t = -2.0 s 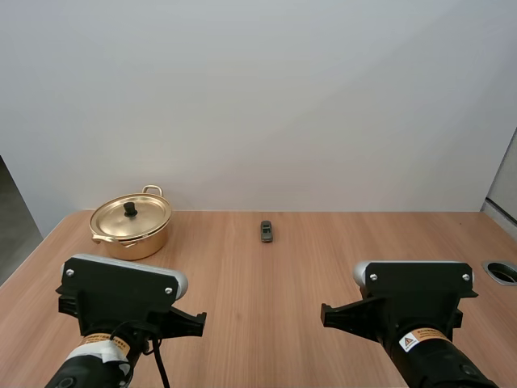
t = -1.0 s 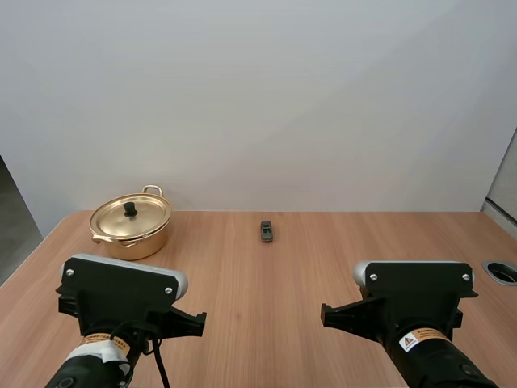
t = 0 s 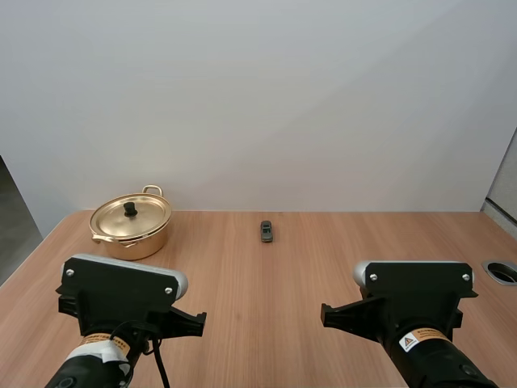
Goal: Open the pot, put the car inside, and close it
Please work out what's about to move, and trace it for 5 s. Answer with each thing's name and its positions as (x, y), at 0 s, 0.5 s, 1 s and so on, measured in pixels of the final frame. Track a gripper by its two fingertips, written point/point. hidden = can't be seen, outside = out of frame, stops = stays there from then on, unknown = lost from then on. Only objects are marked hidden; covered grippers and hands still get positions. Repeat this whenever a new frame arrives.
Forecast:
robot's left gripper: (159, 279)/(159, 279) (159, 279)/(159, 279) (159, 279)/(159, 279) (159, 279)/(159, 279) (159, 279)/(159, 279) (160, 279)/(160, 279) (161, 278)/(161, 278) (161, 278)/(161, 278) (141, 208)/(141, 208) (101, 96)/(101, 96) (72, 80)/(72, 80)
robot's right gripper: (370, 288)/(370, 288) (370, 288)/(370, 288) (370, 288)/(370, 288) (369, 288)/(369, 288) (369, 288)/(369, 288) (369, 288)/(369, 288) (369, 288)/(369, 288) (364, 287)/(364, 287) (392, 240)/(392, 240) (403, 140)/(403, 140) (350, 120)/(350, 120)

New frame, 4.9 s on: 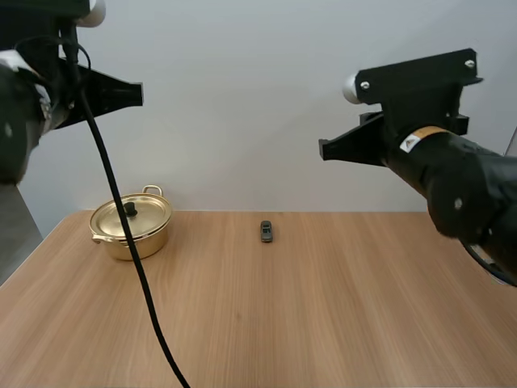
gold pot lid with black knob: (131, 216) (131, 216) (131, 216) (131, 216) (131, 216) (131, 216) (131, 216) (131, 216) (132, 213) (127, 187) (105, 123)
robot's left gripper: (74, 79)/(74, 79) (65, 91)/(65, 91) (73, 154)/(121, 160) (86, 160)/(130, 164) (117, 189)/(153, 185) (120, 196)/(155, 193) (122, 203)/(156, 202) (125, 212)/(158, 213) (136, 213)/(148, 213) (130, 176)/(142, 176) (104, 99)/(120, 100)
robot's right gripper: (368, 118)/(368, 118) (316, 124)/(316, 124) (278, 131)/(314, 127) (263, 130)/(298, 129) (289, 140)/(324, 140) (289, 140)/(324, 140) (289, 140)/(324, 140) (288, 140)/(323, 139) (288, 140)/(323, 139) (286, 140)/(321, 140) (270, 179)/(300, 180)

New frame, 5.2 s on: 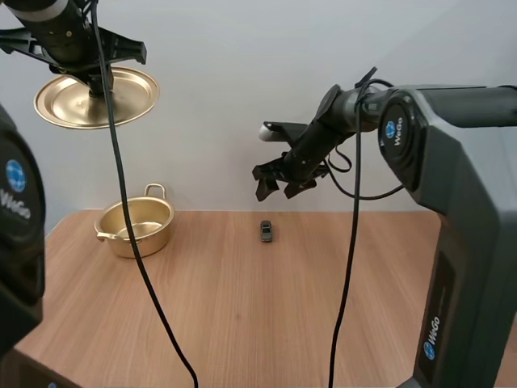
gold pot lid with black knob: (96, 97) (87, 80) (88, 80) (89, 80) (89, 80) (89, 81) (89, 81) (85, 77) (66, 79) (44, 82) (42, 79)
small dark toy car: (267, 231) (267, 231) (267, 231) (263, 230) (263, 228) (263, 227) (264, 226) (249, 202) (217, 190) (178, 191) (156, 190)
robot's left gripper: (95, 78)/(113, 79) (87, 59)/(106, 61) (88, 58)/(107, 61) (88, 58)/(107, 61) (89, 58)/(108, 61) (89, 58)/(108, 61) (89, 58)/(108, 61) (88, 55)/(108, 59) (49, 57)/(72, 63) (30, 45)/(56, 52) (28, 41)/(55, 47)
robot's right gripper: (259, 197)/(287, 196) (239, 219)/(266, 206) (247, 222)/(273, 208) (247, 240)/(272, 227) (257, 236)/(282, 224) (258, 241)/(280, 231) (263, 245)/(275, 240) (251, 221)/(263, 217) (214, 196)/(227, 191) (173, 197)/(186, 189) (152, 193)/(164, 185)

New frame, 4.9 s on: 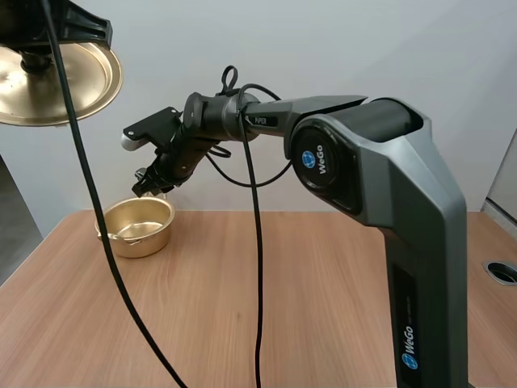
gold pot lid with black knob: (40, 79) (47, 79) (51, 78) (56, 78) (55, 78) (55, 79) (54, 80) (43, 83) (79, 144) (111, 188) (125, 202)
small dark toy car: (158, 187) (152, 204) (146, 211) (141, 218) (145, 220) (149, 221) (153, 221) stops
robot's left gripper: (28, 41)/(55, 48) (35, 41)/(62, 47) (46, 42)/(71, 46) (45, 42)/(71, 47) (45, 41)/(71, 47) (45, 41)/(71, 47) (45, 41)/(71, 47) (25, 43)/(51, 50) (85, 139)/(103, 143) (111, 162)/(125, 165) (128, 188)/(141, 189)
robot's right gripper: (154, 193)/(167, 184) (148, 208)/(160, 201) (125, 220)/(136, 211) (132, 223)/(142, 213) (136, 215)/(146, 205) (135, 226)/(155, 206) (143, 220)/(161, 197) (168, 168)/(192, 151) (256, 145)/(256, 145) (246, 98)/(246, 98) (251, 90)/(251, 90)

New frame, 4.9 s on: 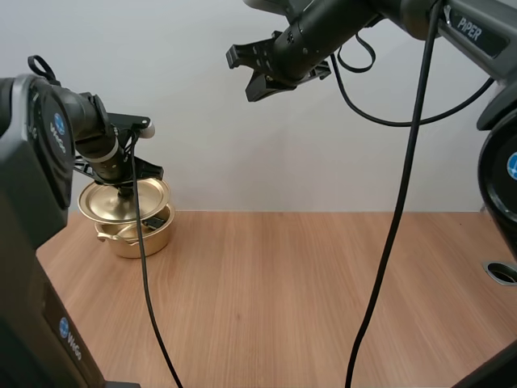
gold pot lid with black knob: (124, 200) (129, 209) (130, 210) (135, 209) (139, 217) stops
robot's left gripper: (125, 185)/(138, 186) (132, 198)/(145, 199) (132, 195)/(144, 197) (139, 195)/(150, 197) (141, 206)/(153, 208) (129, 205)/(154, 211) (116, 174)/(148, 184) (120, 131)/(121, 131) (107, 81)/(107, 81) (114, 70)/(114, 70) (150, 133)/(150, 133)
robot's right gripper: (251, 93)/(251, 93) (252, 81)/(252, 81) (253, 74)/(253, 74) (253, 73)/(253, 73) (254, 66)/(254, 66) (254, 66)/(254, 66) (256, 67)/(256, 67) (291, 89)/(291, 89) (358, 150)/(358, 150) (362, 215)/(362, 215) (360, 248)/(360, 248)

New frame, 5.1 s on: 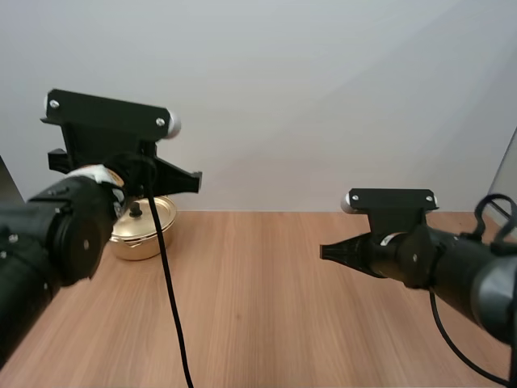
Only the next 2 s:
robot's left gripper: (155, 151)/(155, 151) (157, 242)/(157, 242) (151, 277)/(151, 277) stops
robot's right gripper: (364, 252)/(364, 252) (375, 267)/(375, 267) (371, 279)/(371, 279) (355, 292)/(355, 292) (356, 291)/(356, 291)

